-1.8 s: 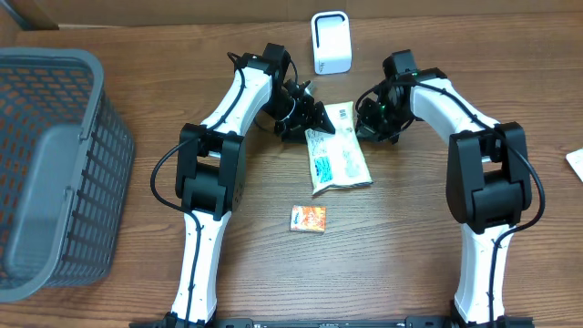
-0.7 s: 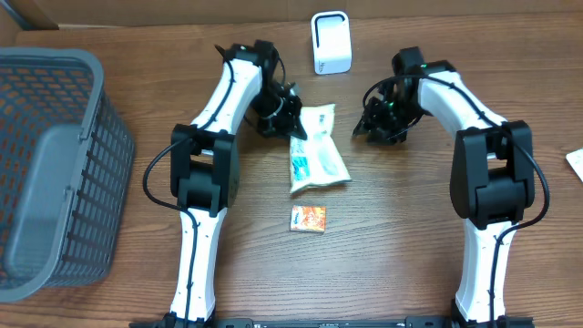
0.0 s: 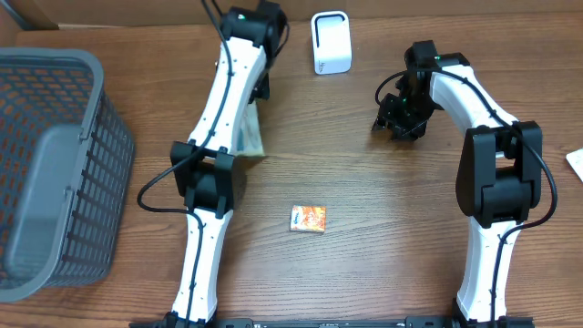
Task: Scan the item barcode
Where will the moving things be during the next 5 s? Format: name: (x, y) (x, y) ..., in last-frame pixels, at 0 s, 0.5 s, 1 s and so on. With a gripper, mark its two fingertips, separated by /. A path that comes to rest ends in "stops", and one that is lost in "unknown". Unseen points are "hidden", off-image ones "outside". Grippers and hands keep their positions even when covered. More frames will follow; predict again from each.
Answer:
snack bag: (241, 114) (241, 94) (264, 136) (265, 138) (265, 138) (265, 138) (266, 138) (272, 138) stops
robot's left gripper: (231, 100)/(231, 100) (232, 93)/(235, 93) (279, 115)/(282, 116) (238, 119)/(257, 116) (199, 122)/(239, 110) (187, 123)/(226, 108) (201, 122)/(214, 117) (243, 138)/(243, 138) (248, 137)/(249, 137) stops
robot's right gripper: (374, 131)/(391, 138) (374, 131)/(392, 139) (390, 128)/(410, 135) (378, 110)/(402, 119) (312, 108)/(336, 111) (268, 134)/(295, 134) (265, 137)/(293, 137) (262, 139)/(289, 139) (288, 137)/(295, 139) (276, 137)/(295, 141) (281, 147)/(281, 147)

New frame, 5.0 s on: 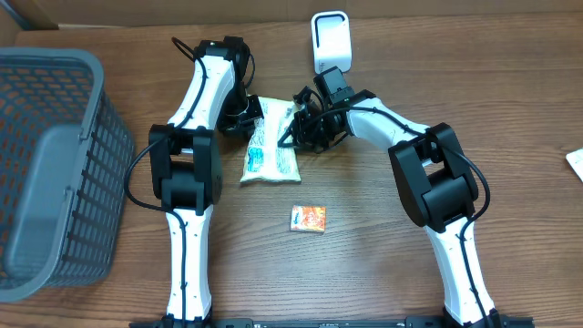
snack bag: (271, 139) (312, 130) (405, 124) (420, 146) (397, 157) (390, 155) (387, 153) (380, 144) (371, 133) (366, 127) (362, 126)
robot's left gripper: (250, 138)/(250, 138) (246, 137)/(246, 137) (244, 121)/(248, 120) (244, 122)/(248, 120) (240, 122)/(252, 119) (237, 124)/(254, 119) (230, 126)/(262, 116) (228, 127)/(267, 116) (231, 116)/(268, 105) (232, 111)/(269, 99) (232, 111)/(269, 99)
robot's right gripper: (281, 147)/(281, 147) (318, 140)/(318, 140) (411, 121)/(411, 121) (447, 144)/(447, 144) (369, 153)/(392, 152) (376, 132)/(421, 133) (371, 152)/(407, 151) (382, 155)/(399, 155) (378, 115)/(380, 115) (367, 112)/(389, 116) (353, 130)/(376, 132)

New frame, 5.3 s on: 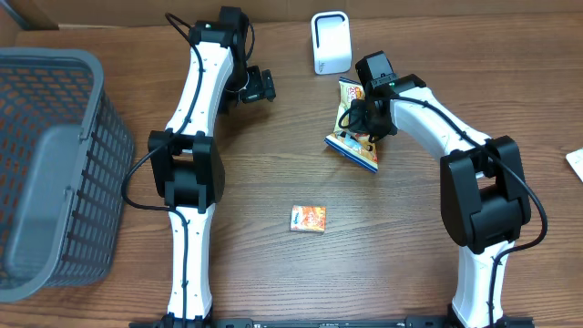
snack bag: (356, 125) (351, 97) (339, 42) (335, 48) (464, 48) (551, 90) (568, 123) (560, 129) stops
robot's right gripper: (363, 128)/(364, 128) (358, 96)/(358, 96) (347, 40)/(348, 40) (341, 49)/(341, 49) (453, 44)/(453, 44) outside outside (581, 114)/outside (452, 79)/(470, 99) (320, 151)/(351, 146) (290, 222)/(310, 201)

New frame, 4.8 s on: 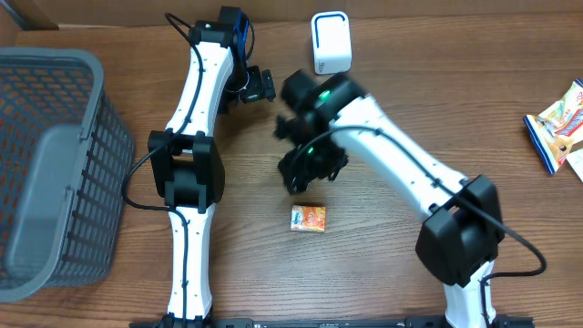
small orange tissue pack: (308, 219) (308, 219) (309, 210) (311, 202) (322, 138) (313, 152) (332, 163) (332, 163) (332, 163) (338, 147) (344, 130)
robot's right gripper: (292, 195)/(317, 178) (301, 237)/(319, 216) (307, 232)/(321, 216) (319, 203)/(320, 202) (322, 143)/(324, 143) (314, 157)/(317, 159) (360, 163)/(374, 171) (348, 148)/(365, 154) (335, 161)/(352, 164) (339, 163)/(345, 165) (354, 137)/(354, 137)

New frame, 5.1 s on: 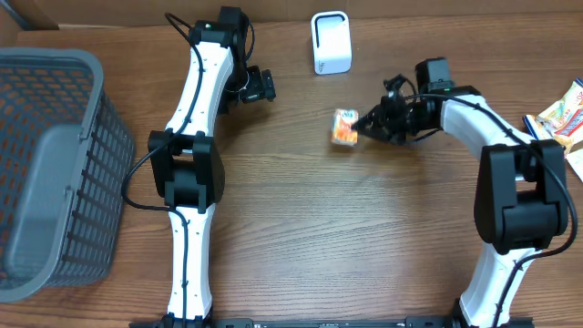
small orange tissue pack: (345, 127) (335, 100) (338, 86) (345, 67) (366, 24) hidden hidden hidden hidden hidden hidden
robot's right gripper: (352, 127)/(352, 127) (344, 104)/(344, 104) (343, 97)/(343, 97) (354, 70)/(354, 70) (372, 30)/(372, 30) (346, 38)/(346, 38) (374, 29)/(374, 29) (536, 68)/(536, 68) outside outside outside

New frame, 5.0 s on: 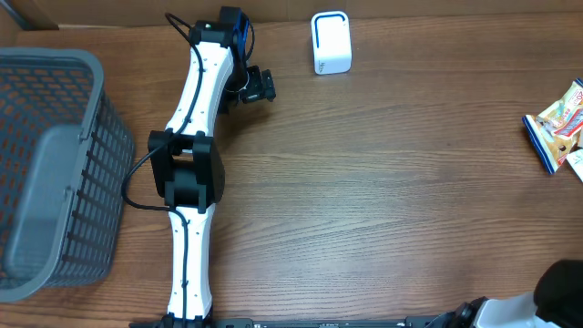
robot's right gripper: outside (492, 147)/(535, 179) (468, 172)/(509, 203) (458, 166)/(497, 193) (419, 171)/(464, 168) (415, 190)/(458, 182) (417, 193)/(463, 180) (422, 190)/(471, 180) (428, 188)/(477, 180) (431, 186)/(482, 181) (431, 187)/(482, 180)

